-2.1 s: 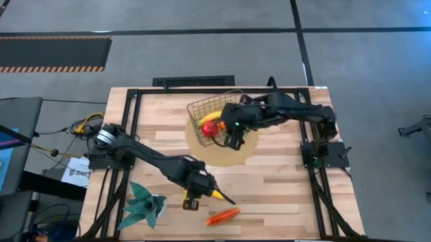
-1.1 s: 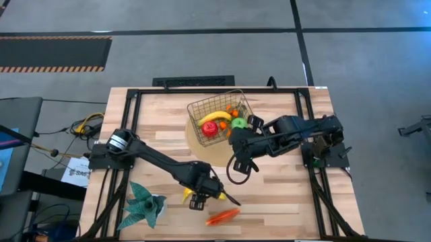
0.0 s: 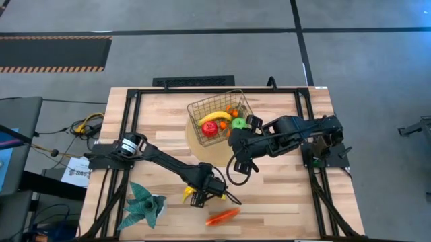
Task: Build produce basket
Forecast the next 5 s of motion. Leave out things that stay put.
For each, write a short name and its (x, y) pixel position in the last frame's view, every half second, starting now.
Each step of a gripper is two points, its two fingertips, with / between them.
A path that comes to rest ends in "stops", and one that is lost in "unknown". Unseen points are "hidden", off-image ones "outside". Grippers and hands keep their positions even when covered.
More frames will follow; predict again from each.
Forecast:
yellow banana: (203, 192) (206, 191) (213, 177) (219, 142) (218, 113) (212, 111) (210, 112) (211, 116) (212, 118) stops
robot's left gripper: (204, 182)/(202, 193) (206, 185)/(205, 190) (217, 174)/(216, 179) (212, 132)/(212, 138) (215, 107)/(215, 112) (209, 106)/(209, 110) (208, 111)/(208, 115) (210, 110)/(210, 115) (210, 108)/(211, 119) (214, 113)/(215, 127) (186, 133)/(187, 149)
robot's right gripper: (233, 149)/(236, 141) (233, 149)/(235, 141) (238, 137)/(239, 132) (262, 120)/(262, 120) (265, 154)/(265, 154) (281, 154)/(281, 154) (280, 140)/(281, 140) (279, 140)/(279, 140) (279, 140)/(279, 140) (274, 135)/(275, 134) (257, 147)/(257, 146)

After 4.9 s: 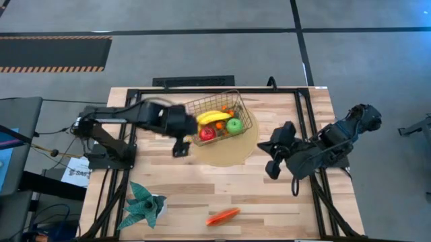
watermelon slice: (223, 216) (223, 216) (223, 216) (223, 216) (223, 216) (223, 216) (223, 216) (226, 214) (225, 209) (228, 170) (227, 126)
robot's left gripper: (190, 126)/(191, 142) (168, 149)/(171, 163) (168, 151)/(171, 164) (169, 148)/(173, 161) stops
robot's right gripper: (258, 145)/(258, 145) (243, 170)/(243, 170) (230, 199)/(232, 194) (230, 217)/(232, 206) (229, 218)/(229, 208) (227, 216)/(226, 204) (227, 220)/(227, 209) (229, 223)/(229, 213) (228, 217)/(229, 213) (226, 175)/(227, 170) (229, 123)/(230, 119)

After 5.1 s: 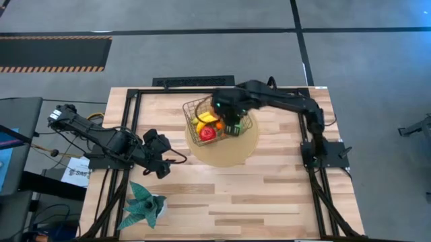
watermelon slice: (226, 117) (217, 124) (217, 124) (218, 125) (218, 125) (217, 126) (215, 128) (221, 130) (222, 130) (222, 132) (223, 133)
red apple: (207, 133) (207, 133) (207, 133) (207, 133) (207, 133) (207, 133) (207, 134) (208, 136) (209, 137) (211, 143) (212, 143)
robot's right gripper: (228, 120)/(229, 116) (221, 128)/(221, 124) (225, 121)/(225, 118) (223, 128)/(225, 125) (224, 127)/(225, 124) (223, 128)/(224, 125) (220, 124)/(222, 121) (226, 132)/(227, 128) (226, 134)/(227, 130) (228, 140)/(232, 128) (227, 135)/(231, 123)

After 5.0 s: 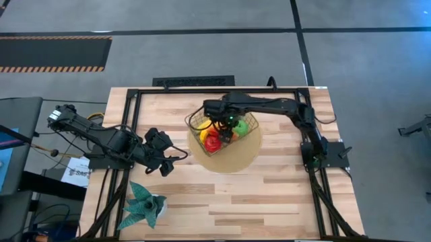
robot's left gripper: (173, 145)/(179, 157) (174, 144)/(178, 157) (167, 139)/(168, 142) (171, 146)/(171, 146) (173, 139)/(173, 139) (170, 137)/(170, 137) (169, 140)/(169, 140) (168, 138)/(168, 138) stops
robot's right gripper: (227, 135)/(231, 123) (236, 115)/(238, 110) (275, 95)/(275, 95) (282, 119)/(282, 119) (270, 136)/(270, 136) (274, 129)/(274, 129) (279, 129)/(279, 129) (275, 133)/(275, 133) (271, 130)/(271, 130) (269, 130)/(269, 130) (267, 132)/(267, 132)

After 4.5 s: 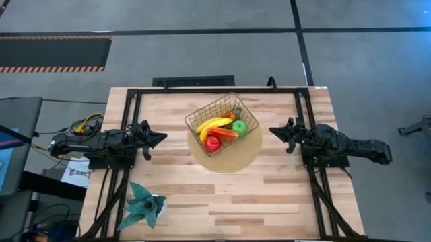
robot's right gripper: (269, 130)/(269, 130) (267, 132)/(267, 132) (266, 134)/(266, 134) (266, 135)/(266, 134) (265, 142)/(265, 141) stops

